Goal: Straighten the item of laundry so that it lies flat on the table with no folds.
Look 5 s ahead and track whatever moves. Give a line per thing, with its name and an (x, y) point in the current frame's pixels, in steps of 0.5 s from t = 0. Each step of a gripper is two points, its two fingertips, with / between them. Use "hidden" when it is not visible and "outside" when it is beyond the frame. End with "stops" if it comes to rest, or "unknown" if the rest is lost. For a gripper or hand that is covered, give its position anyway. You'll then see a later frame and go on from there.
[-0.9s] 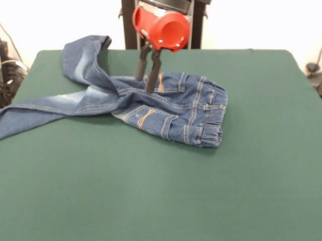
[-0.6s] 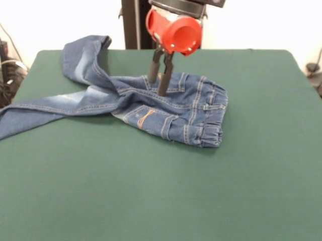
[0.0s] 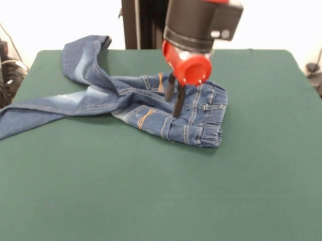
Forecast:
gripper: (174, 117)/(169, 105) (206, 127)/(200, 114) (222, 115)/(215, 101) (220, 106)/(214, 92) (220, 104)/(215, 91) (221, 107)/(216, 95) (221, 116)/(215, 104) (218, 125)/(212, 113) (210, 127)/(210, 125) (211, 111)/(211, 111) (218, 92)/(218, 92)

